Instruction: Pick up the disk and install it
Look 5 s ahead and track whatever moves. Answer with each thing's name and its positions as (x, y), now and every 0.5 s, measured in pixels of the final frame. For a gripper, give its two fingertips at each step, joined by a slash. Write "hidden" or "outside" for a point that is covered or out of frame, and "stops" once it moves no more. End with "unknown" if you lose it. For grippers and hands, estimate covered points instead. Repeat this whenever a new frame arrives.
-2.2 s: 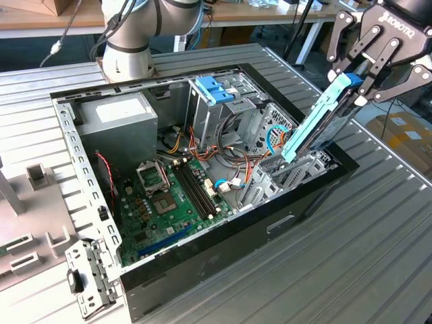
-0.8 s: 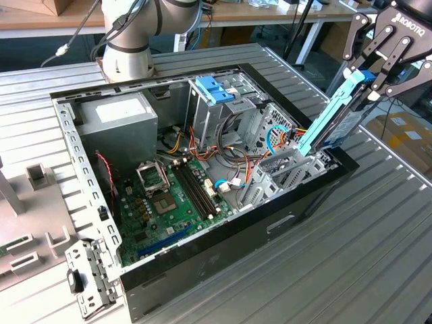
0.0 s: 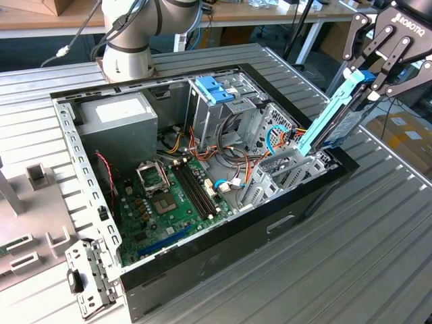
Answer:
hard disk in blue caddy: (346, 110) (345, 111) (344, 112) (341, 113) (336, 115) (332, 117) (327, 119) (323, 120) (318, 122) (315, 123) (313, 125)
gripper: (343, 93)/(355, 105) (342, 94)/(354, 106) (339, 94)/(352, 107) (338, 95)/(351, 107) (336, 95)/(349, 108) (330, 98)/(342, 111) (322, 102)/(335, 115) (315, 104)/(328, 117) (310, 105)/(323, 117) (307, 107)/(319, 120) (304, 110)/(316, 122)

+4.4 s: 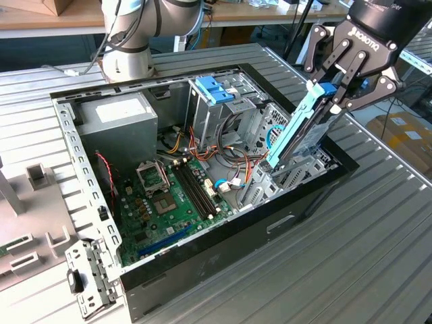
hard disk in blue caddy: (315, 123) (313, 125) (312, 127) (310, 129) (308, 131) (306, 134) (303, 137) (301, 140) (300, 142) (278, 170) (273, 178)
gripper: (307, 107)/(320, 119) (304, 110)/(317, 122) (302, 109)/(315, 121) (301, 111)/(314, 123) (300, 114)/(312, 126) (299, 117)/(310, 129) (297, 120)/(309, 132) (296, 123)/(307, 135) (294, 125)/(305, 137) (293, 124)/(307, 139) (292, 122)/(309, 140)

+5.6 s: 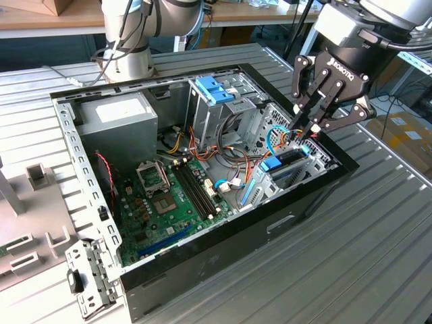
gripper: (294, 126)/(305, 137) (299, 131)/(300, 132) (301, 134)/(301, 134) (301, 135)/(302, 135) (305, 134)/(305, 134) (310, 132)/(310, 132) (313, 133)/(313, 133) (316, 133)/(317, 133) stops

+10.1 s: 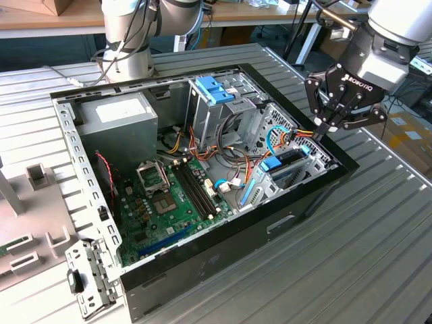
gripper: (318, 134)/(318, 134) (318, 134)/(318, 134) (318, 134)/(318, 134) (318, 134)/(318, 134) (318, 134)/(318, 135) (318, 134)/(318, 135) (315, 134)/(321, 135) (310, 132)/(327, 137) (311, 131)/(329, 136) (314, 129)/(332, 135) (317, 128)/(335, 134)

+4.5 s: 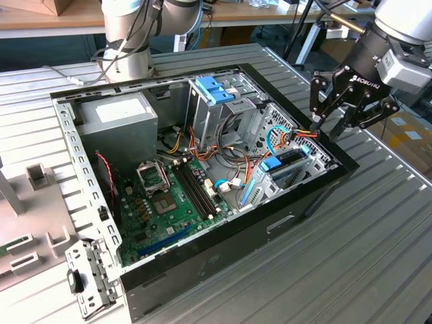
gripper: (314, 129)/(332, 135) (317, 128)/(335, 134) (319, 127)/(336, 133) (320, 127)/(338, 133) (321, 127)/(339, 132) (323, 126)/(341, 131) (325, 125)/(342, 131) (326, 125)/(344, 130) (326, 126)/(343, 132) (322, 124)/(339, 129) (319, 121)/(336, 126)

